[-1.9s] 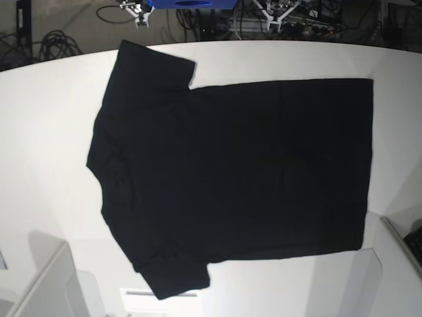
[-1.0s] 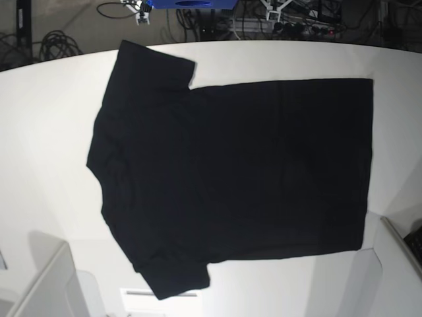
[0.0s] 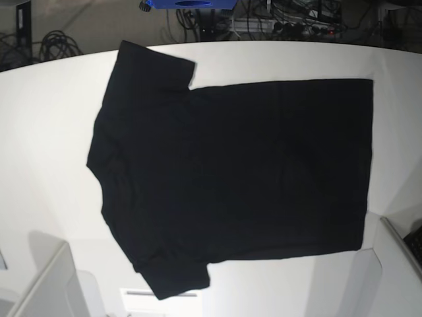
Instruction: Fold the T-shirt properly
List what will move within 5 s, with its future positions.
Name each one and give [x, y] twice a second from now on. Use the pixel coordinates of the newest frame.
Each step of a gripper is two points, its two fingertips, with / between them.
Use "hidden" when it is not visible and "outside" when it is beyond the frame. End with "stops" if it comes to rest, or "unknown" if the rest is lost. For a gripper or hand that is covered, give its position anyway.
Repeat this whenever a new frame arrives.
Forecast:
robot's left gripper: outside outside [354, 13]/[354, 13] [387, 40]/[383, 41] [393, 65]/[372, 68] [408, 72]/[391, 78] [400, 79]/[382, 84] [387, 75]/[371, 83] [380, 87]/[364, 97] [365, 96]/[354, 102] [357, 96]/[356, 96]
robot's right gripper: outside outside [87, 20]/[87, 20] [91, 69]/[90, 69] [106, 92]/[94, 82] [124, 86]/[112, 77] [126, 79]/[124, 77] [126, 78]/[126, 77] stops

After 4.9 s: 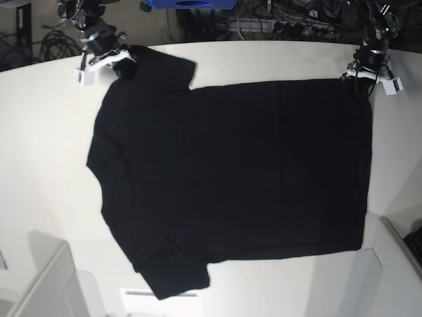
black T-shirt: [228, 170] [229, 160] [228, 145] [228, 145] [229, 148] [229, 155] [231, 166] [231, 173] [231, 176] stops
robot's left gripper: [357, 99]/[356, 99] [359, 83]/[359, 83] [360, 71]/[360, 71] [362, 78]/[362, 78] [363, 87]/[362, 87] [371, 103]/[370, 103] [374, 118]/[374, 118] [375, 119]/[374, 120] [372, 132]/[372, 132] [371, 142]/[370, 142] [377, 145]/[368, 150]
robot's right gripper: [126, 78]/[125, 77] [125, 68]/[125, 68] [127, 49]/[127, 49] [127, 65]/[127, 64] [126, 90]/[126, 89] [126, 112]/[125, 112] [129, 138]/[128, 137] [127, 153]/[127, 152] [127, 165]/[127, 165] stops

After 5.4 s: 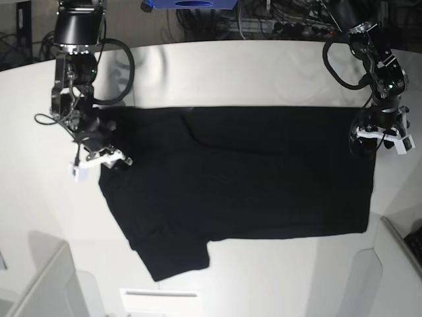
black T-shirt: [231, 178] [231, 178] [231, 178] [231, 178] [231, 178] [231, 178] [231, 178] [229, 167] [228, 153] [227, 140] [226, 126]
robot's left gripper: [385, 150]/[366, 161] [412, 118]/[393, 129] [404, 97]/[390, 111] [381, 116]/[367, 129] [380, 120]/[367, 133] [378, 121]/[370, 129] [373, 123]/[372, 124] [374, 112]/[373, 113] [375, 88]/[374, 89] [373, 75]/[372, 76] [373, 72]/[372, 72]
robot's right gripper: [123, 173]/[115, 166] [94, 163]/[83, 152] [108, 119]/[96, 101] [111, 117]/[98, 102] [108, 114]/[97, 98] [107, 130]/[96, 114] [109, 126]/[109, 126] [98, 115]/[98, 115] [92, 98]/[92, 97] [93, 76]/[93, 76] [94, 72]/[93, 72]

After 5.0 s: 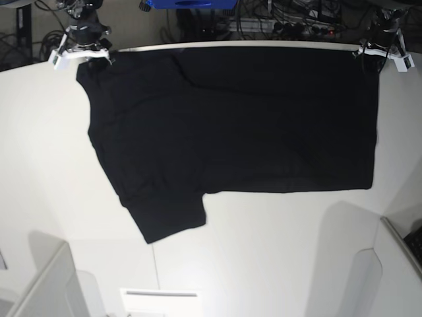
robot's left gripper: [373, 72]/[372, 72] [404, 64]/[387, 77] [414, 105]/[396, 112] [385, 147]/[385, 147] [372, 158]/[372, 158] [371, 157]/[371, 157] [372, 156]/[372, 156] [372, 155]/[372, 155] [373, 154]/[373, 154] [377, 155]/[377, 155] [389, 171]/[365, 177]
robot's right gripper: [94, 72]/[93, 72] [75, 77]/[66, 64] [58, 120]/[48, 108] [84, 180]/[71, 169] [109, 216]/[95, 206] [123, 233]/[107, 224] [135, 229]/[115, 221] [138, 224]/[122, 219] [143, 222]/[128, 218] [144, 220]/[137, 219] [142, 219]/[141, 218]

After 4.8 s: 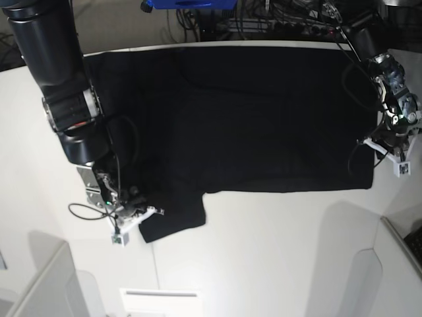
black T-shirt: [226, 126] [226, 126] [226, 126] [226, 126] [226, 125] [225, 122] [224, 120] [223, 114] [223, 104] [225, 98] [226, 94]
robot's left gripper: [384, 159]/[376, 161] [389, 184]/[367, 192] [375, 188]/[355, 195] [365, 190]/[364, 190] [365, 184]/[364, 184] [367, 184]/[366, 184] [381, 180]/[380, 180] [381, 163]/[380, 163] [384, 143]/[383, 143] [383, 138]/[382, 138] [389, 126]/[388, 126]
robot's right gripper: [142, 219]/[141, 218] [142, 218]/[141, 218] [142, 218]/[141, 218] [142, 219]/[141, 218] [141, 213]/[140, 213] [132, 219]/[132, 219] [133, 215]/[132, 214] [127, 199]/[126, 199] [106, 177]/[106, 176] [94, 155]/[94, 154] [102, 128]/[101, 127]

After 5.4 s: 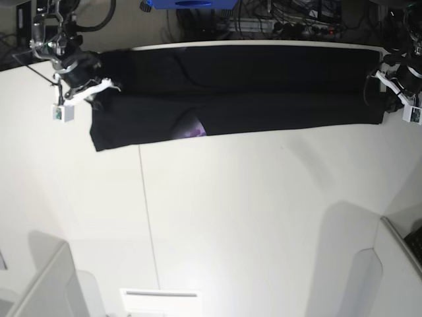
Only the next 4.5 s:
black T-shirt: [228, 92] [228, 91] [228, 90] [229, 92] [232, 109] [232, 118] stops
robot's left gripper: [387, 109]/[386, 109] [378, 98]/[377, 98] [392, 94]/[372, 88] [366, 92]/[366, 92] [363, 98]/[363, 98] [372, 114]/[372, 114] [402, 120]/[401, 120] [400, 109]/[375, 115] [383, 112]/[360, 119] [373, 112]/[371, 112]
robot's right gripper: [101, 112]/[100, 112] [105, 100]/[104, 100] [109, 100]/[98, 96] [123, 105]/[123, 105] [123, 111]/[123, 111] [120, 129]/[120, 129] [127, 145]/[127, 145] [128, 138]/[128, 138] [128, 136]/[128, 136] [128, 134]/[128, 134]

